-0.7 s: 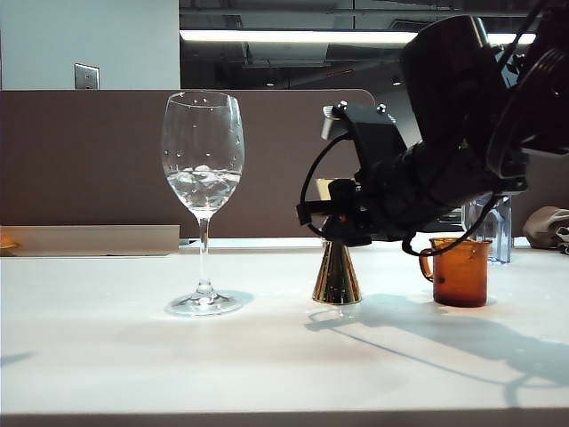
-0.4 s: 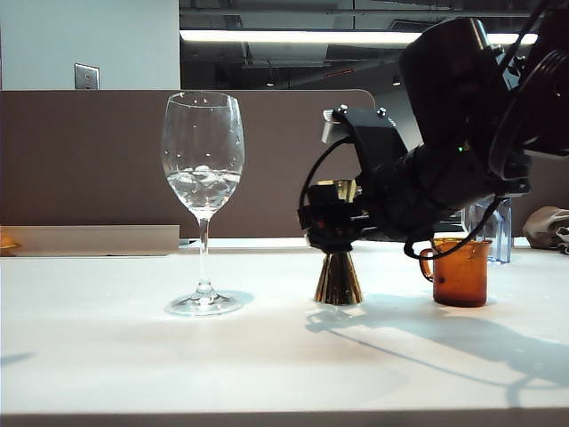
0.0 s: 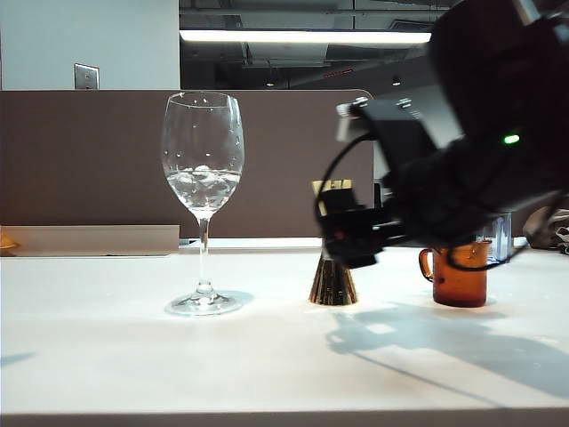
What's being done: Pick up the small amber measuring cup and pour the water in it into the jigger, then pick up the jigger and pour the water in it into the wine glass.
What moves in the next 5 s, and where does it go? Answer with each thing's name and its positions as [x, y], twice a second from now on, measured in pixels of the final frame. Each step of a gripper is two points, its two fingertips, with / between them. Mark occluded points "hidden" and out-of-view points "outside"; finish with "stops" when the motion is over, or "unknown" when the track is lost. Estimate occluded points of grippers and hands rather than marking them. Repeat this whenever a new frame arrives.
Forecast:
robot's right gripper: [326, 251]/[385, 242] [448, 171]/[454, 170] [543, 182]/[548, 182] [566, 226]/outside outside outside outside outside outside stops

